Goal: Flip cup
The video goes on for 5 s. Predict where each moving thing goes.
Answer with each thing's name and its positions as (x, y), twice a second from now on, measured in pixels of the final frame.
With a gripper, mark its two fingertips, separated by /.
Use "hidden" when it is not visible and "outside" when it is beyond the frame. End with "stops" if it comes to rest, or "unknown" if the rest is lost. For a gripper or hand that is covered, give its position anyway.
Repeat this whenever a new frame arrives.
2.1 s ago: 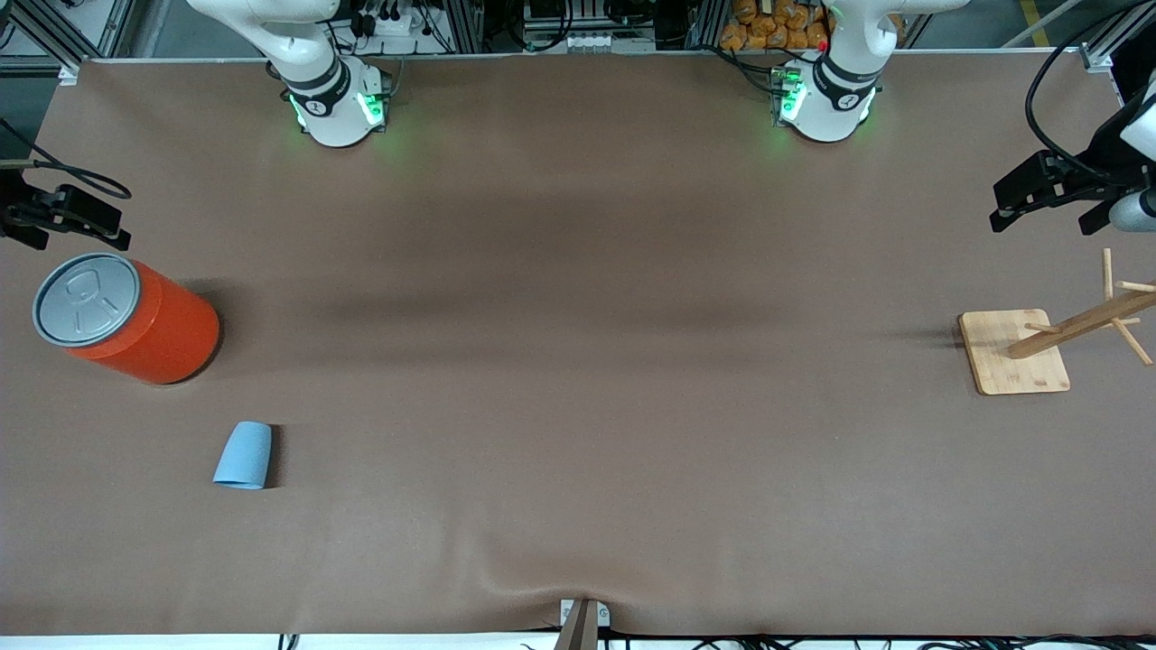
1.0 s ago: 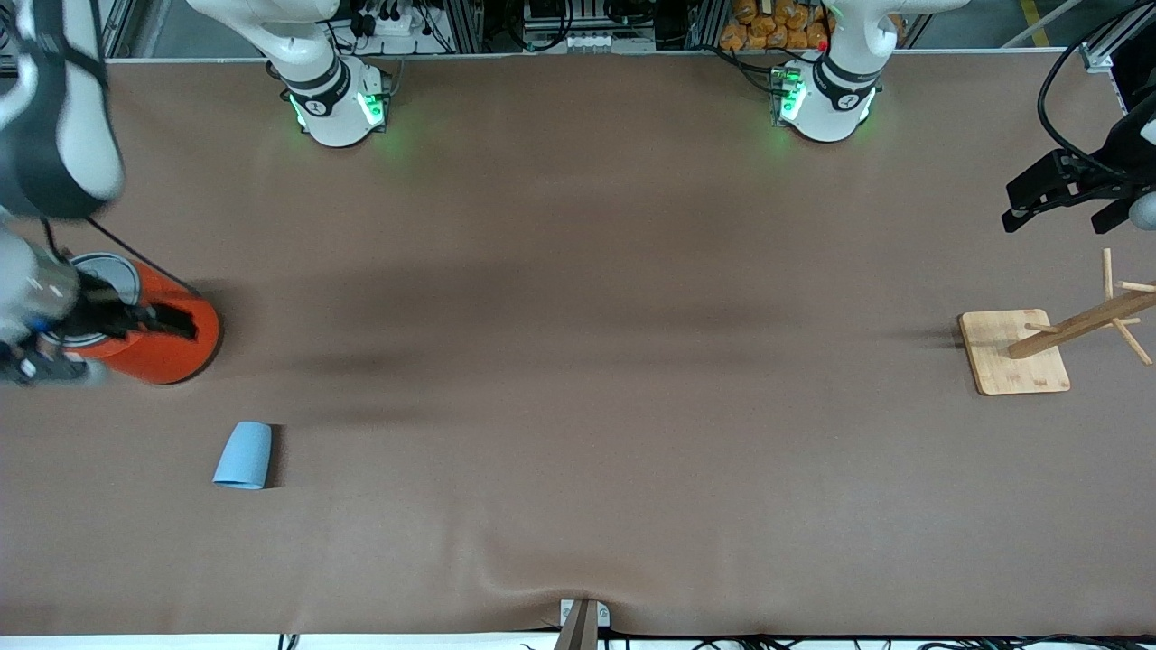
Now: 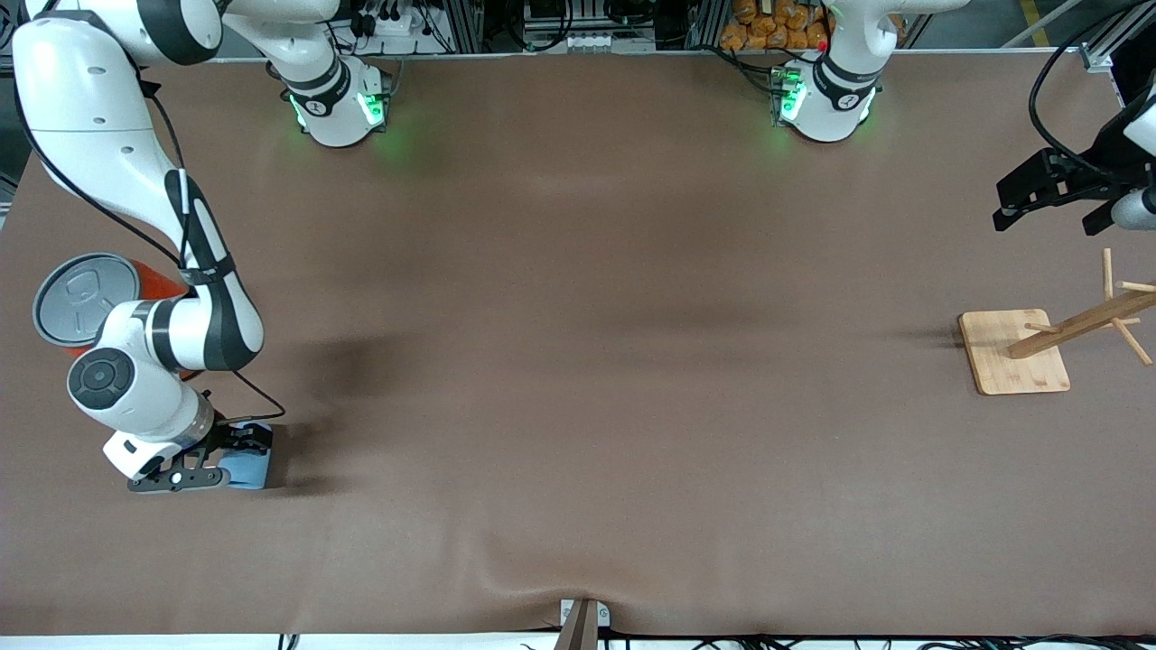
light blue cup: (244, 455) (242, 457) (244, 457) (250, 458) (253, 460) (302, 460) (402, 430) (517, 373) (562, 341) stops
robot's left gripper: (998, 226)/(1081, 229) (957, 244)/(1033, 249) (903, 300)/(967, 306) (861, 336)/(920, 343) (847, 340)/(901, 346) (813, 347)/(852, 348) (792, 349)/(827, 350) (779, 343)/(809, 344) (770, 337)/(795, 338) (741, 333)/(764, 332) (717, 327)/(736, 320)
robot's right gripper: (207, 454)/(260, 449) (217, 453)/(268, 451) (218, 458)/(266, 457) (226, 467)/(269, 464) (224, 468)/(267, 465) (262, 472)/(306, 454) (404, 446)/(434, 412) (526, 387)/(531, 348) (573, 354)/(571, 315) (553, 361)/(558, 316) (399, 385)/(438, 341)

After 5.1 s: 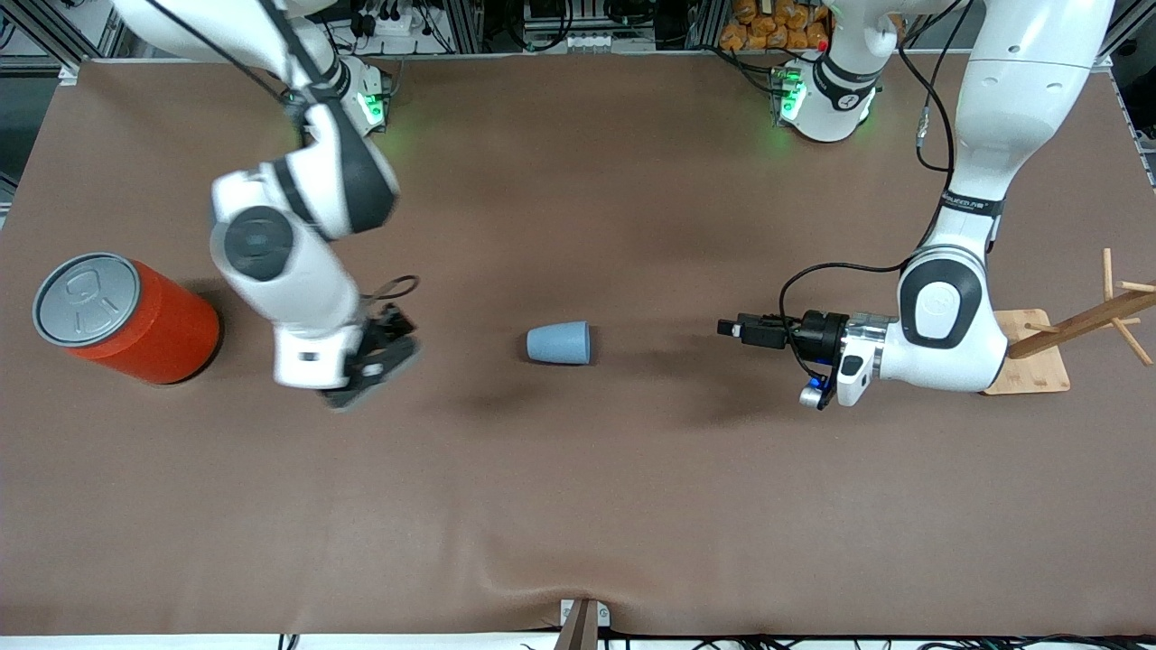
light blue cup: (560, 343) (560, 343) (560, 343) (560, 343) (560, 343) (560, 343) (560, 343) (559, 344) (564, 352) (606, 371) (740, 384)
robot's left gripper: (718, 327)/(736, 319) (704, 330)/(720, 319) (676, 326)/(694, 314) (654, 330)/(672, 320) (616, 335)/(635, 326) (580, 345)/(601, 336) (567, 350)/(587, 341) (550, 350)/(565, 343) (560, 361)/(562, 360) (605, 382)/(606, 381) (729, 394)/(732, 393)
robot's right gripper: (346, 384)/(396, 348) (149, 327)/(218, 312) (104, 256)/(173, 254) (95, 237)/(166, 238) (81, 229)/(154, 230) (76, 236)/(149, 239) (83, 241)/(155, 243) (85, 242)/(157, 244) (89, 242)/(160, 244) stops

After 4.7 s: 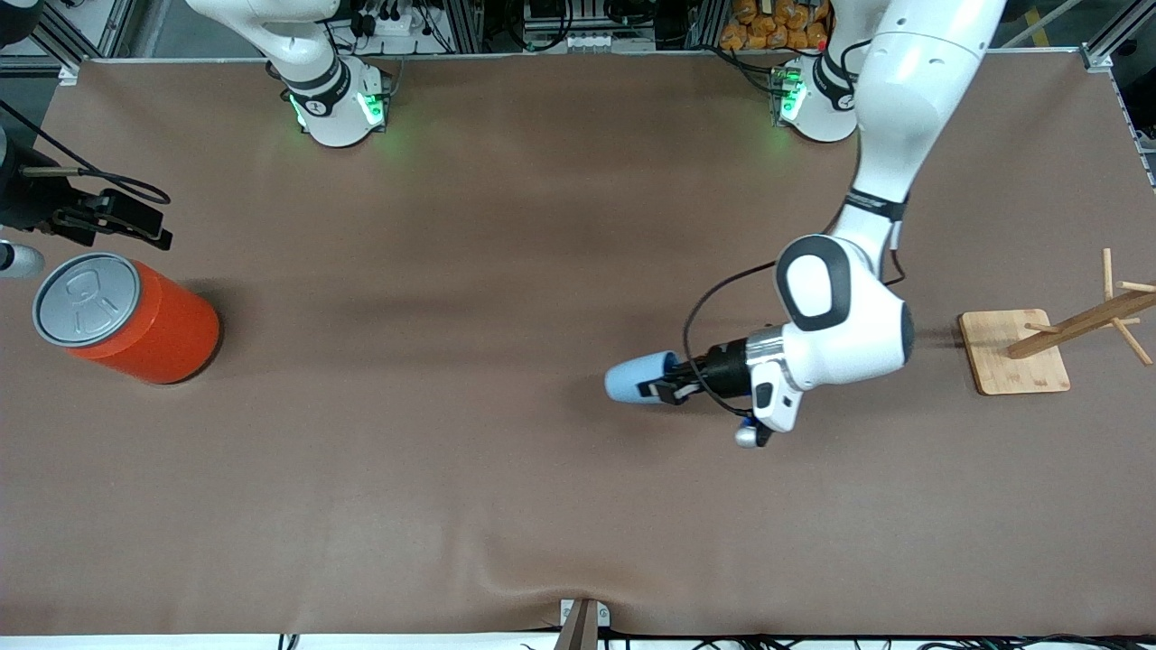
light blue cup: (641, 379) (798, 386) (870, 389) (867, 394) stops
robot's left gripper: (642, 391)/(644, 389) (790, 396)/(792, 394) (857, 395)/(860, 394) (852, 407)/(856, 405) (839, 420)/(874, 402) (913, 389)/(970, 370) (997, 347)/(1066, 338) (999, 285)/(1074, 278) (980, 248)/(1056, 244) (957, 246)/(1033, 241) (971, 247)/(1046, 242)

